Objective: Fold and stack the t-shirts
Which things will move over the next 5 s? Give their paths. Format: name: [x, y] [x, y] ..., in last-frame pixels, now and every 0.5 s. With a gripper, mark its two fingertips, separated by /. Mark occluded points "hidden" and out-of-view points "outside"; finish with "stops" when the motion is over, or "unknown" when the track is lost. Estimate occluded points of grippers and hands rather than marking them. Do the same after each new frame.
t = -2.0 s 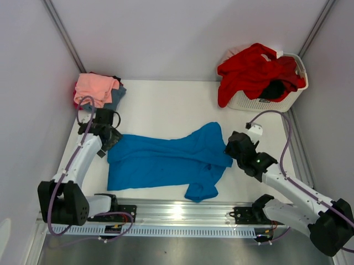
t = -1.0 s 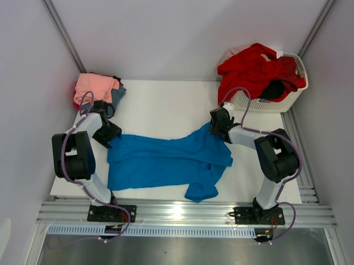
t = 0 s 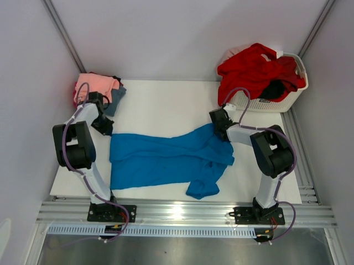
blue t-shirt: [173, 161] [181, 150] [181, 148] [181, 148] [181, 148] [181, 148] [180, 147] [173, 140] [170, 139] stops
robot's left gripper: [110, 136]/[110, 136] [107, 116]/[107, 116] [115, 125]/[123, 117] [120, 138]/[127, 132] [120, 139]/[125, 134] [120, 140]/[125, 137] [122, 138]/[122, 138] [115, 115]/[115, 115] [103, 130]/[113, 123] [114, 154]/[121, 147] [115, 164]/[122, 158]
robot's right gripper: [223, 130]/[223, 130] [224, 113]/[224, 113] [216, 113]/[230, 115] [219, 114]/[233, 116] [218, 115]/[232, 118] [216, 114]/[229, 116] [216, 116]/[229, 118] [216, 116]/[229, 118] [213, 119]/[226, 121] [210, 148]/[223, 150] [193, 162]/[206, 162]

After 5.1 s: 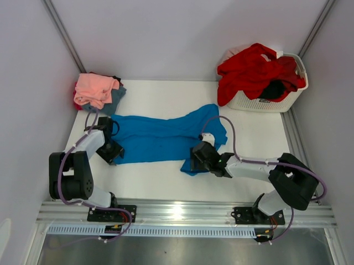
robot's left gripper: [115, 164]/[121, 158] [120, 161]/[120, 161] [120, 160]/[120, 160] [114, 158]/[114, 158] [112, 158]/[112, 158] [114, 159]/[114, 159] [114, 160]/[114, 160] [115, 160]/[115, 160] [114, 160]/[114, 160] [114, 160]/[114, 160] [109, 144]/[109, 144]
robot's right gripper: [191, 165]/[203, 164] [189, 172]/[201, 169] [206, 172]/[206, 172] [223, 166]/[224, 166] [216, 162]/[230, 163] [211, 164]/[226, 166] [217, 166]/[226, 169] [213, 172]/[213, 172] [225, 165]/[225, 165] [234, 162]/[234, 162] [233, 139]/[233, 139]

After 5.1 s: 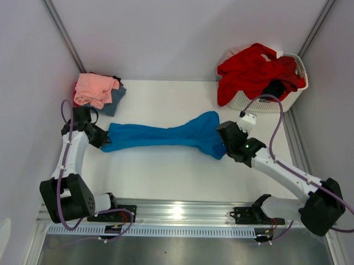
blue t-shirt: [169, 136] [168, 133] [170, 125] [171, 125] [171, 125] [171, 125] [171, 125] [171, 127] [171, 128] [169, 130] [168, 130]
robot's left gripper: [109, 142]/[109, 142] [114, 125]/[114, 125] [122, 118]/[122, 117] [119, 127]/[128, 117] [121, 142]/[130, 132] [123, 148]/[131, 138] [120, 140]/[127, 132] [124, 137]/[124, 137] [119, 139]/[119, 139] [115, 140]/[115, 140] [108, 134]/[111, 129]
robot's right gripper: [232, 137]/[232, 137] [223, 113]/[223, 113] [222, 102]/[222, 102] [213, 109]/[229, 111] [217, 118]/[235, 121] [214, 133]/[231, 135] [214, 135]/[226, 137] [220, 137]/[220, 137] [230, 137]/[230, 137] [227, 131]/[239, 134] [222, 120]/[237, 124]

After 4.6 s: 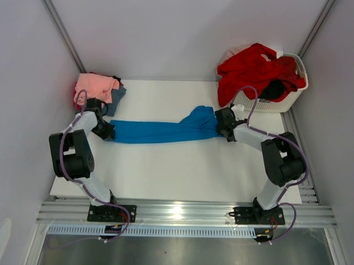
blue t-shirt: [168, 130] [167, 130] [167, 129] [168, 127] [178, 126] [178, 126] [177, 126] [177, 127] [175, 128] stops
robot's left gripper: [113, 139]/[113, 139] [110, 133]/[113, 129] [117, 135]/[119, 132] [111, 134]/[111, 134] [108, 135]/[110, 134] [117, 132]/[123, 123] [122, 131]/[122, 131] [120, 135]/[120, 135] [114, 139]/[114, 139] [109, 121]/[110, 120] [125, 124]/[125, 124]
robot's right gripper: [225, 131]/[241, 135] [218, 117]/[232, 120] [207, 121]/[210, 121] [218, 117]/[218, 117] [219, 117]/[230, 118] [213, 118]/[225, 119] [213, 118]/[224, 119] [223, 116]/[224, 116] [221, 116]/[232, 118] [205, 107]/[222, 107] [211, 122]/[215, 122]

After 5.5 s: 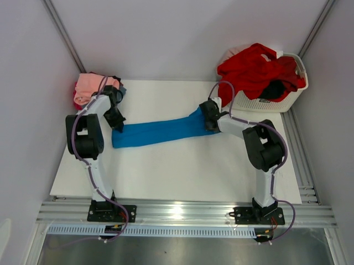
blue t-shirt: [174, 129] [170, 129] [166, 133] [166, 151] [166, 151] [166, 151] [166, 151] [166, 151] [166, 151] [165, 151] [159, 153]
robot's left gripper: [121, 132]/[121, 132] [123, 143]/[123, 143] [139, 170]/[139, 170] [154, 203]/[154, 203] [166, 159]/[166, 159] [155, 127]/[155, 127] [171, 116]/[171, 116] [177, 117]/[178, 117] [174, 117]/[174, 117] [167, 124]/[167, 124] [157, 126]/[157, 126]
robot's right gripper: [211, 128]/[213, 128] [208, 120]/[209, 120] [190, 113]/[191, 113] [184, 111]/[186, 111] [178, 105]/[185, 105] [179, 121]/[189, 118] [176, 159]/[183, 156] [164, 176]/[169, 173] [167, 186]/[167, 185] [171, 183]/[171, 183] [182, 176]/[182, 176]

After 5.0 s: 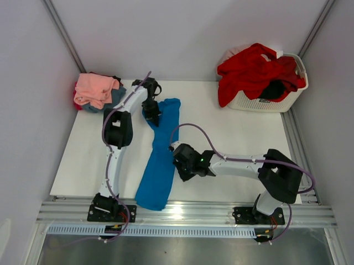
blue t-shirt: [159, 153] [159, 153] [158, 153] [158, 152] [162, 146] [170, 142] stops
robot's left gripper: [158, 126]/[158, 126] [149, 123]/[149, 123] [145, 123]/[147, 122] [135, 116]/[139, 115] [135, 119]/[139, 117] [136, 121]/[140, 119] [146, 150]/[151, 148] [158, 187]/[163, 186] [170, 188]/[174, 186] [178, 192]/[182, 190] [177, 192]/[177, 192]
robot's right gripper: [181, 176]/[181, 176] [178, 171]/[179, 170] [164, 188]/[166, 186] [158, 190]/[158, 190] [173, 176]/[173, 176] [188, 175]/[189, 175] [185, 169]/[196, 163] [194, 185]/[206, 181] [191, 187]/[201, 186] [186, 185]/[192, 184] [188, 181]/[188, 181]

